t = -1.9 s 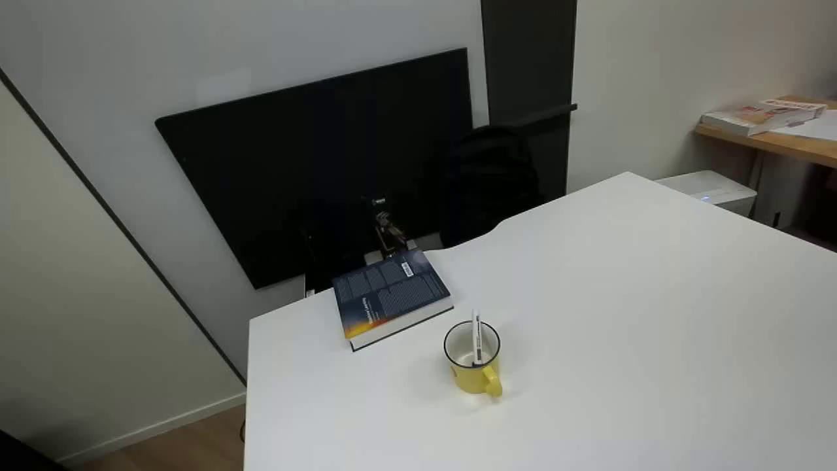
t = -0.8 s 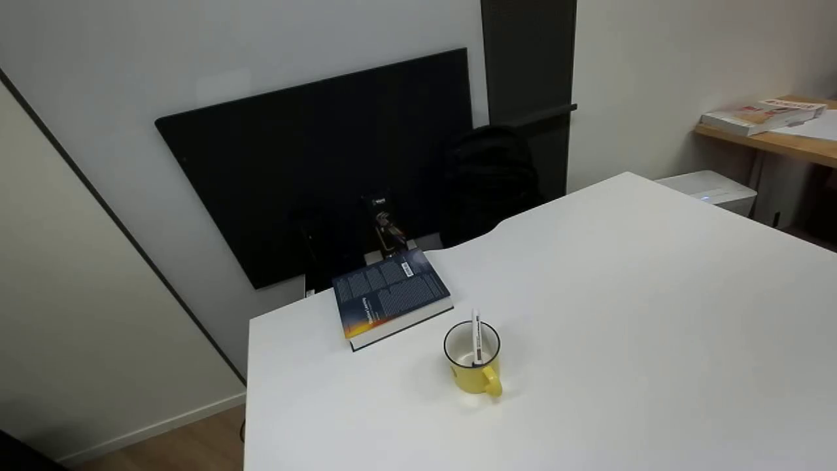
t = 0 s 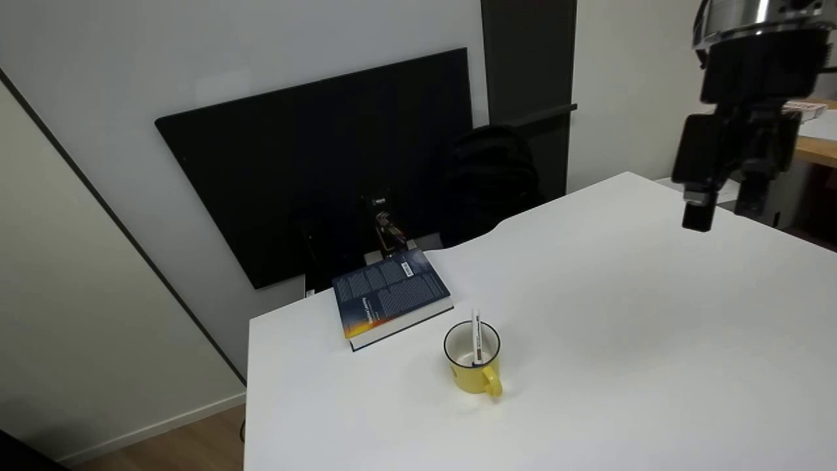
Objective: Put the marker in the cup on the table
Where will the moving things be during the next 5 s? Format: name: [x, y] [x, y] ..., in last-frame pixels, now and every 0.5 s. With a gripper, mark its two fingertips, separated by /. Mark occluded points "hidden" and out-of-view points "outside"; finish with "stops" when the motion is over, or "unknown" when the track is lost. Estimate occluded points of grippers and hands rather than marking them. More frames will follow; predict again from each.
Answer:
gripper: [745, 214]/[697, 227] [709, 225]/[662, 237] [704, 234]/[658, 246] [628, 253]/[587, 267] [568, 259]/[531, 269] [533, 268]/[497, 274] [523, 280]/[489, 285] [528, 279]/[493, 283] [533, 274]/[502, 276] [530, 292]/[504, 295] [513, 296]/[491, 302]

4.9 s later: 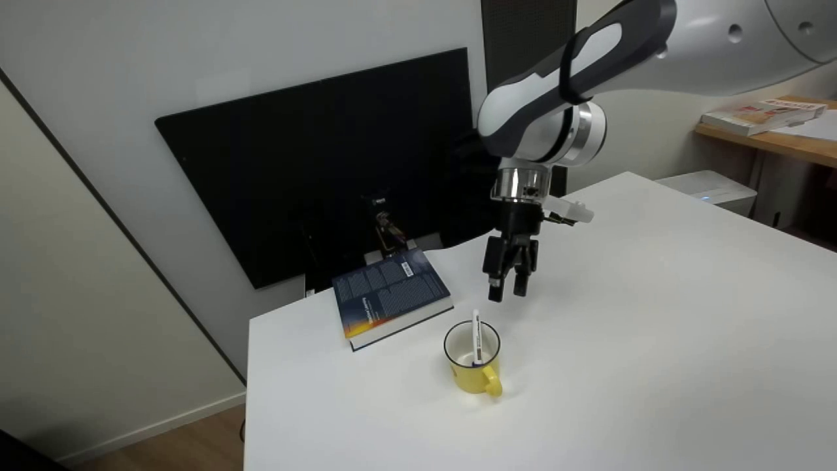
gripper: [519, 296]/[496, 302] [502, 297]/[481, 305] [502, 297]/[482, 305] [502, 294]/[483, 304] [500, 299]/[484, 312] [490, 309]/[477, 325] [483, 314]/[471, 334] [484, 313]/[473, 333] [484, 314]/[473, 333] [480, 326]/[475, 335] [478, 316]/[469, 336]

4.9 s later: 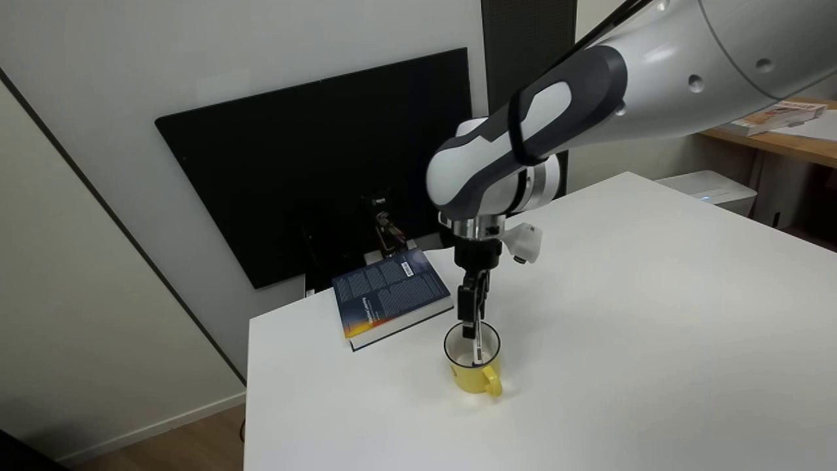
white marker with blue cap: [477, 344] [477, 344] [477, 344] [475, 342] [473, 339] [472, 339] [472, 340] [472, 340] [474, 338] [476, 335] [465, 321]
gripper: [478, 319]/[470, 336] [476, 311]/[466, 333] [478, 321]/[474, 331] [476, 322]/[473, 328] [474, 317]/[471, 324] [484, 304]/[475, 322] [480, 299]/[470, 320] [460, 295]/[447, 325] [456, 310]/[449, 329] [455, 317]/[453, 323] [440, 299]/[437, 305]

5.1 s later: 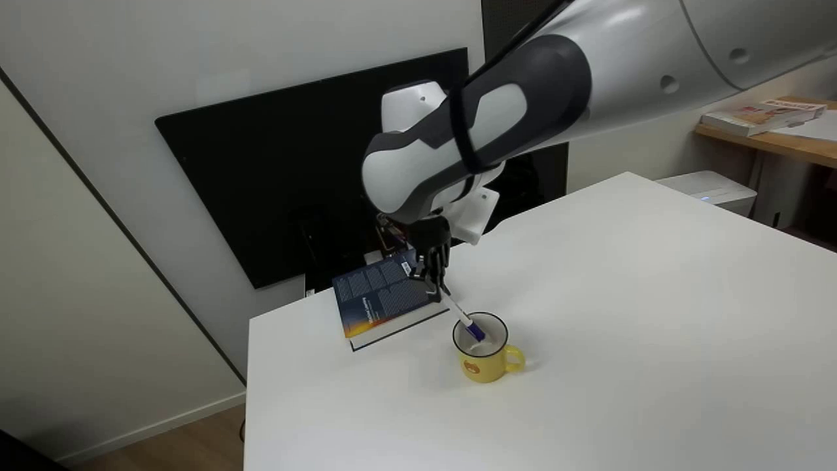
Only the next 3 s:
white marker with blue cap: [462, 315] [487, 293] [511, 272] [575, 261] [623, 263] [618, 279] [612, 296]
gripper: [438, 293]/[435, 299] [464, 273]/[460, 279] [482, 252]/[479, 258] [550, 246]/[548, 252] [600, 248]/[597, 256] [571, 232]/[560, 257] [493, 230]/[468, 256]

